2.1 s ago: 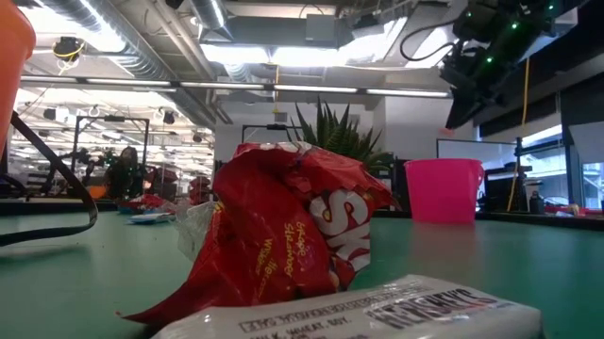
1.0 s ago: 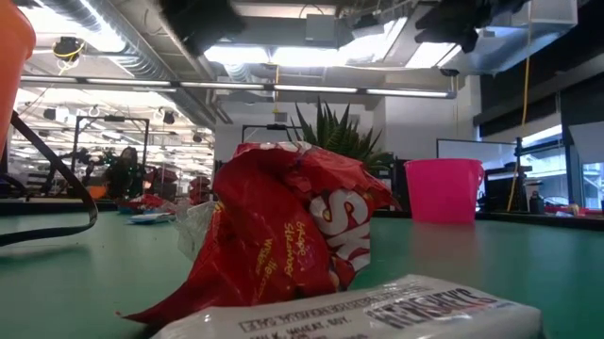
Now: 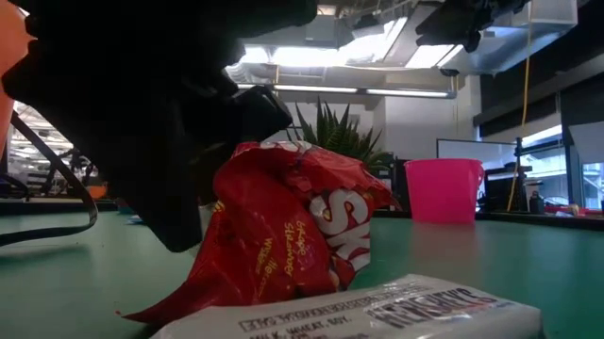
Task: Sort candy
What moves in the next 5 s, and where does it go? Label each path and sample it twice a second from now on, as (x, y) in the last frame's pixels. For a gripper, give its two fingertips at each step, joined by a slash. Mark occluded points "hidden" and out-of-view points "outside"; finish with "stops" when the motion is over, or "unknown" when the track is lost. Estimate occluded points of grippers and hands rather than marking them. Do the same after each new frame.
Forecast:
pink candy in clear wrapper: (208, 230) hidden (308, 25) (318, 12) (330, 2) (338, 6) (347, 13) (342, 25) (402, 95) (439, 137) hidden
robot's left gripper: (246, 251)/(191, 257) (246, 253)/(243, 253) (281, 25)/(281, 25) outside outside outside outside outside outside outside outside
robot's right gripper: (416, 32)/(417, 43) (416, 33)/(417, 44) (417, 29)/(417, 41) (380, 13)/(376, 31) outside/(336, 15) outside outside (349, 26)/(349, 26) (425, 111)/(425, 111) (438, 130)/(442, 130) (413, 116)/(421, 122)

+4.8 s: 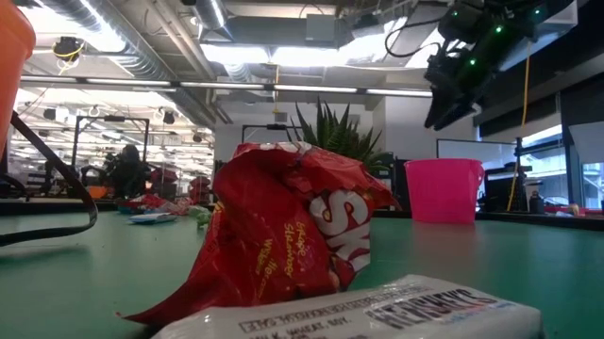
red Skittles packet: (281, 231) (281, 231) (281, 231) (283, 231) (299, 232) (289, 156) (226, 2) hidden hidden hidden hidden
robot's left gripper: outside outside (313, 47)/outside (329, 164)/(214, 146) (340, 248)/(280, 272) (326, 209)/(318, 209) outside outside outside outside outside
robot's right gripper: (425, 126)/(435, 129) (407, 109)/(414, 116) (401, 101)/(408, 110) (401, 99)/(407, 109) (401, 100)/(407, 109) (401, 100)/(407, 109) (401, 99)/(407, 109) (401, 99)/(407, 109) (399, 95)/(404, 106) (383, 57)/(385, 71) (379, 15)/(378, 31)

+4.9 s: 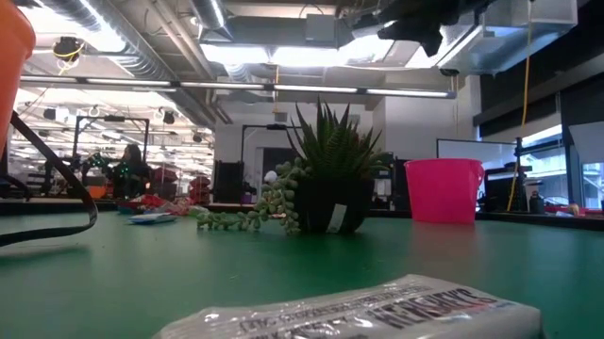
white Hershey's bar: (363, 316) (363, 316) (363, 316) (363, 316) (363, 316) (363, 316) (363, 316) (363, 316) (363, 316) (206, 303) (206, 303)
robot's right gripper: (379, 18)/(378, 35) (399, 34)/(388, 48) (406, 80)/(393, 94) outside/(371, 16) outside/(345, 26) (403, 40)/(337, 92) (440, 90)/(303, 143) (498, 230)/(311, 210) outside/(331, 279) (382, 304)/(292, 258) (285, 190)/(221, 177)

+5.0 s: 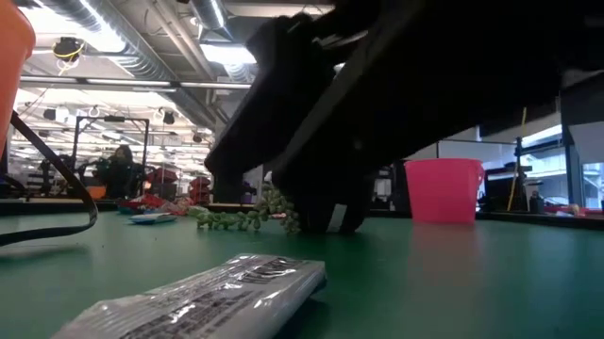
white Hershey's bar: (206, 303) (202, 304) (182, 297) (212, 242) (274, 155) hidden hidden hidden hidden hidden hidden
robot's right gripper: (285, 190)/(221, 177) outside/(201, 278) (271, 330)/(225, 290) (275, 259)/(252, 245) (322, 157)/(297, 160) (328, 32)/(310, 45) outside/(378, 8) outside outside outside outside

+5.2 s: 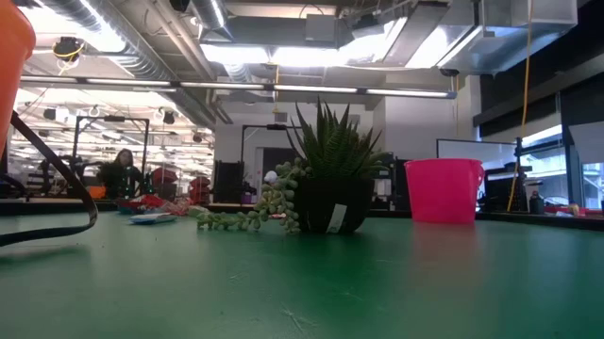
robot's left gripper: outside outside outside (230, 78)/(234, 71) (185, 142)/(194, 138) (166, 189)/(177, 188) (154, 208)/(165, 208) (159, 212)/(172, 213) (156, 207)/(182, 207) (149, 232)/(177, 236) (158, 228)/(177, 230)
robot's right gripper: outside outside outside outside/(416, 13) (373, 58)/(368, 74) (357, 69)/(357, 82) (352, 63)/(351, 75) (355, 64)/(352, 76) (353, 68)/(350, 78) (351, 80)/(347, 90) (350, 79)/(347, 89)

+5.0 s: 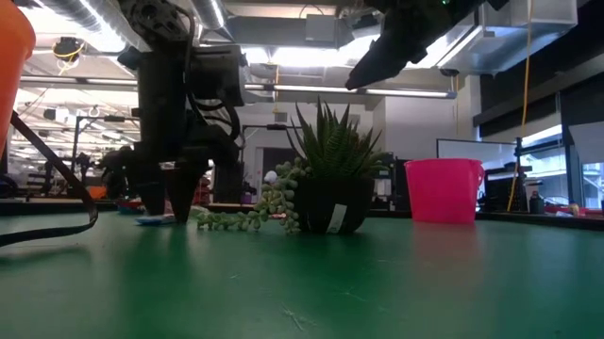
flat blue and white candy packet: (160, 219) (174, 218) (175, 218) (175, 218) (175, 218) (173, 218) (178, 212) (215, 141) (263, 48) (270, 49) (272, 52)
robot's left gripper: (158, 228)/(177, 231) (191, 200)/(206, 201) (194, 187)/(206, 188) (190, 198)/(208, 201) (186, 215)/(205, 219) (187, 223)/(199, 224) (190, 219)/(196, 220) (230, 134)/(236, 131) (272, 33)/(277, 26) (274, 26)/(280, 19) (280, 33)/(286, 26)
robot's right gripper: (350, 79)/(347, 89) (350, 79)/(347, 89) (344, 72)/(342, 83) (343, 71)/(341, 82) (345, 73)/(343, 85) (346, 74)/(344, 85) (346, 74)/(344, 86) (337, 61)/(337, 75) (279, 28)/(293, 53) (257, 48)/(275, 72) (260, 44)/(278, 67)

